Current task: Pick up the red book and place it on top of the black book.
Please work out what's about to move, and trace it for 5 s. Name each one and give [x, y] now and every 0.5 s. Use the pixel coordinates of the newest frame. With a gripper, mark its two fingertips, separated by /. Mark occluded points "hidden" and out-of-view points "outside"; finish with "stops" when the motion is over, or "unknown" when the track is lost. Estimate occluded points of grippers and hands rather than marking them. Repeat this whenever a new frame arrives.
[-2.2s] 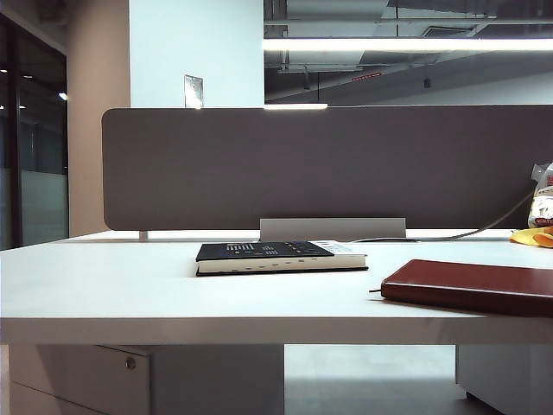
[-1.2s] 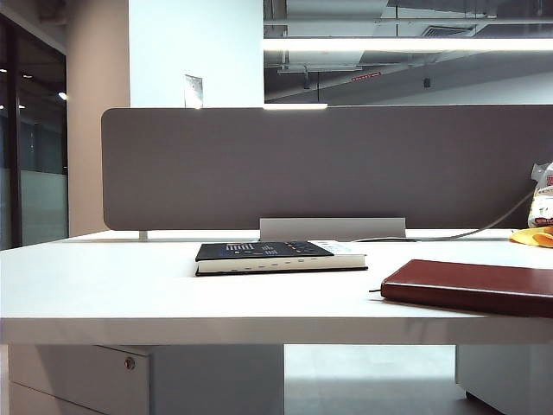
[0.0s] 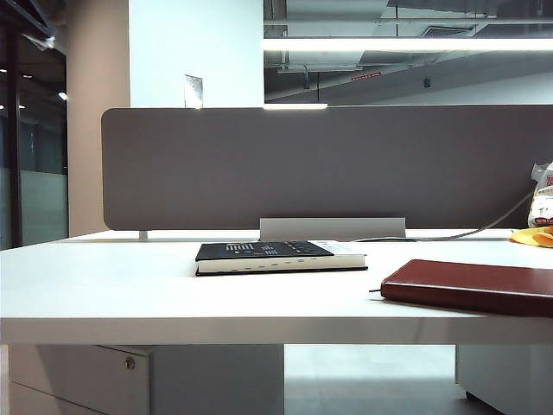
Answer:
robot's left gripper: [50, 37]/[50, 37] [115, 19]/[116, 19] [114, 24]/[114, 24] [113, 25]/[113, 25] [112, 26]/[112, 26] [115, 39]/[115, 39] [116, 40]/[116, 40] [116, 40]/[116, 40] [110, 43]/[110, 43] stops

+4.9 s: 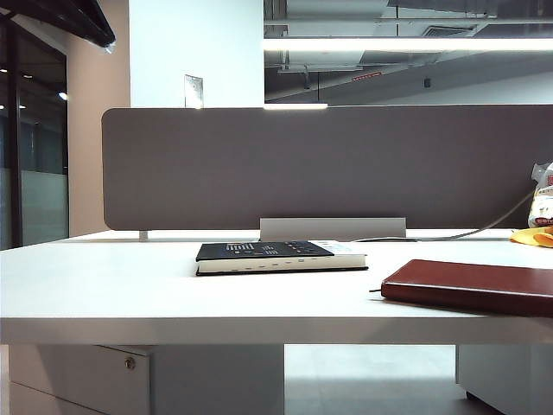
red book: [493, 287] [493, 287] [493, 287] [493, 287] [493, 287] [476, 276] [459, 275] stops
robot's left gripper: [110, 43]/[110, 43] [110, 43]/[110, 43] [110, 43]/[110, 43] [112, 42]/[112, 42] [119, 47]/[119, 47] [120, 50]/[120, 50] [118, 52]/[118, 51] [148, 55]/[148, 54] [232, 98]/[232, 97] [258, 107]/[258, 107] [294, 118]/[294, 118]

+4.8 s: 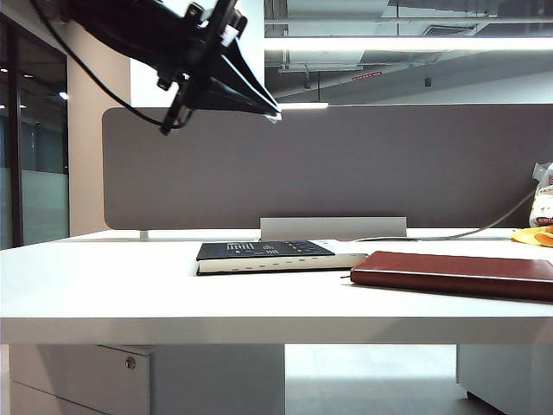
red book: [459, 275] [459, 275] [459, 275] [459, 275] [459, 275] [459, 275] [470, 276] [478, 289] [473, 283] [469, 282] [467, 282]
robot's left gripper: [279, 112]/[279, 112] [312, 149]/[313, 149] [333, 169]/[333, 169] [357, 205]/[357, 205] [392, 223]/[392, 223] [395, 253]/[395, 253] [420, 282]/[421, 282] [475, 310]/[476, 310] [405, 258]/[413, 253] [409, 249]/[416, 245] [395, 200]/[396, 200]

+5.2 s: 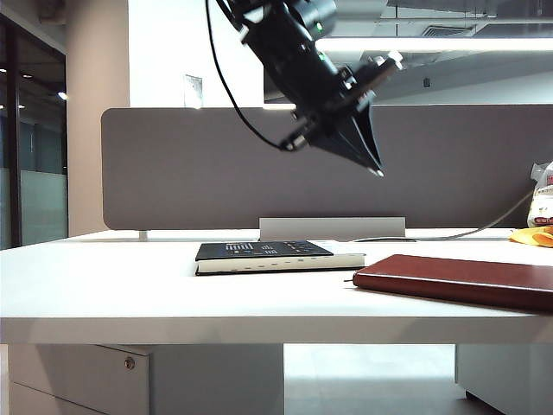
red book: [467, 282] [467, 282] [467, 282] [467, 282] [467, 282] [467, 282] [467, 282] [467, 282] [467, 282] [467, 280] [462, 270]
robot's left gripper: [378, 167]/[378, 167] [349, 143]/[350, 143] [348, 147]/[348, 147] [345, 147]/[345, 147] [345, 147]/[345, 147] [345, 147]/[345, 147] [344, 148]/[344, 148] [344, 148]/[344, 148] [343, 148]/[343, 148] stops
robot's right gripper: outside outside outside outside outside outside outside outside [537, 279]/outside outside outside

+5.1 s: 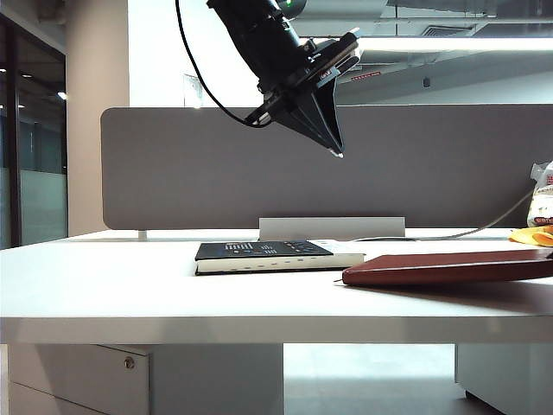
red book: [461, 267] [448, 237] [420, 218] [379, 175] [343, 122] [325, 143] [298, 181] [281, 204] [275, 211] [269, 218] [271, 225]
robot's left gripper: [340, 151]/[341, 151] [335, 153]/[335, 153] [296, 165]/[296, 165] [272, 168]/[272, 168] [261, 171]/[261, 171] [241, 113]/[241, 113] [197, 90]/[197, 90] [163, 11]/[163, 11] outside outside outside
robot's right gripper: outside [536, 205]/[538, 215] [474, 169]/[475, 179] [437, 136]/[438, 146] [391, 58]/[390, 68] [375, 91]/[375, 100] [342, 130]/[343, 138] [323, 166]/[324, 173] [322, 189]/[324, 195] [316, 190]/[318, 197] [322, 190]/[331, 218]

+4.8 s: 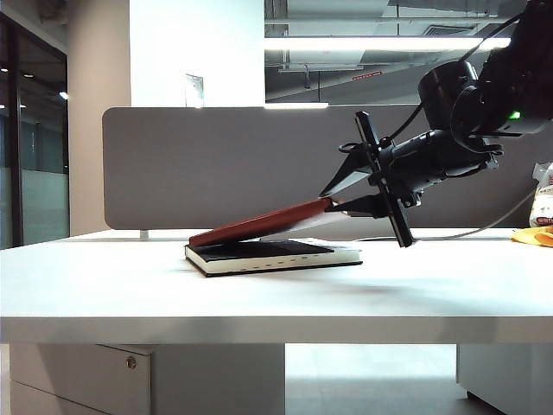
red book: [270, 224] [274, 227] [269, 239] stops
robot's left gripper: outside outside outside outside outside [143, 9]/[143, 9] [147, 35]/[148, 35] [143, 38]/[143, 38] stops
robot's right gripper: [321, 195]/[325, 208] [328, 192]/[336, 217] [339, 194]/[343, 208] [335, 199]/[336, 202] [326, 206]/[326, 206] [325, 223]/[326, 224] [322, 229]/[322, 230] [299, 229]/[300, 230] [308, 239]/[308, 240] [317, 248]/[318, 249] [325, 246]/[325, 247]

